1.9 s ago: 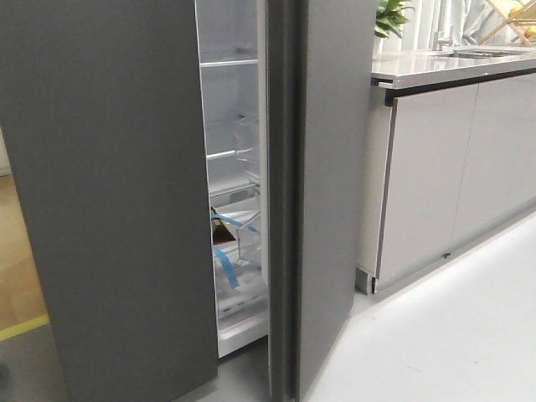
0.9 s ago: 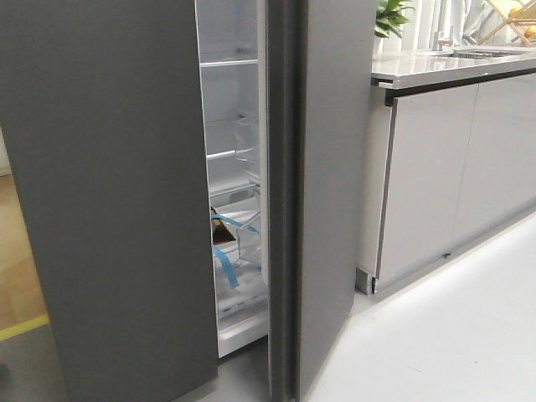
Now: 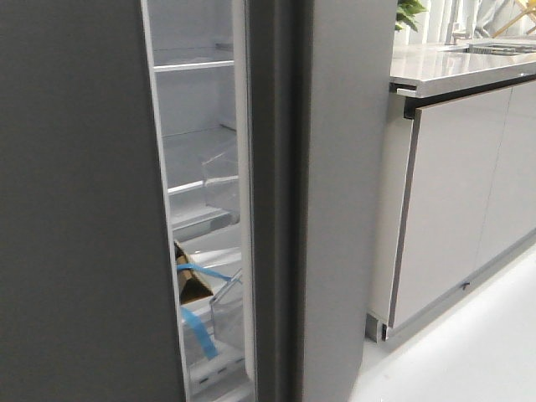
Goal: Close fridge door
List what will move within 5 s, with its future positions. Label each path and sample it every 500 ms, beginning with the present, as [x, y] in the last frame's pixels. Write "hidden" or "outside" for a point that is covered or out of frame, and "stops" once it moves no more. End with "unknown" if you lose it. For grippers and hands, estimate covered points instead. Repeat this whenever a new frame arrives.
gray fridge door: [308, 194] [301, 195] [293, 195] [291, 195] stops

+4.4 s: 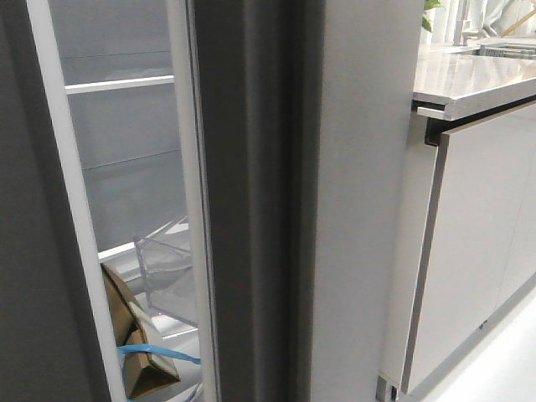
gray fridge door: [290, 195] [290, 195] [278, 195] [245, 193] [228, 193] [223, 193] stops

